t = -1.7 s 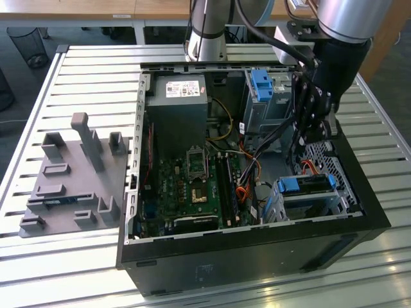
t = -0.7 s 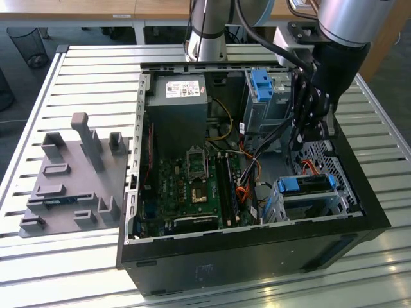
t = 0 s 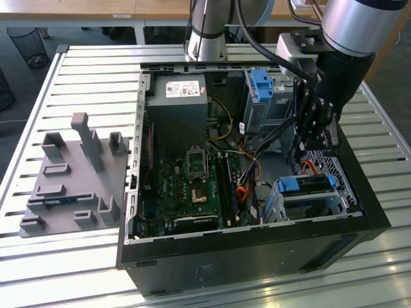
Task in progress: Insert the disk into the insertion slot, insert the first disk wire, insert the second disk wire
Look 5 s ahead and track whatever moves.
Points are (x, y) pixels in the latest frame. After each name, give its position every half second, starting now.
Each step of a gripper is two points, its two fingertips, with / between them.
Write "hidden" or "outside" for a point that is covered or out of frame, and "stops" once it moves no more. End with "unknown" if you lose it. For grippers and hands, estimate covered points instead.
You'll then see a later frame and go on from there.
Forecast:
black two-finger gripper: (301, 151)/(298, 146) (301, 154)/(299, 148) (302, 156)/(299, 150) (302, 158)/(300, 152) (303, 161)/(301, 156) (304, 164)/(301, 158) (304, 166)/(302, 160) (306, 170)/(303, 164) (307, 173)/(304, 168) (307, 175)/(305, 170) (308, 177)/(306, 171)

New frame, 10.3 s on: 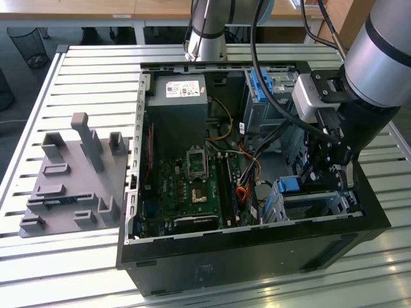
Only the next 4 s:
black two-finger gripper: (310, 182)/(308, 176) (310, 182)/(308, 176) (311, 183)/(307, 175) (311, 184)/(307, 174) (312, 183)/(308, 173) (313, 180)/(310, 169) (314, 176)/(310, 166) (315, 174)/(311, 164) (315, 173)/(311, 162)

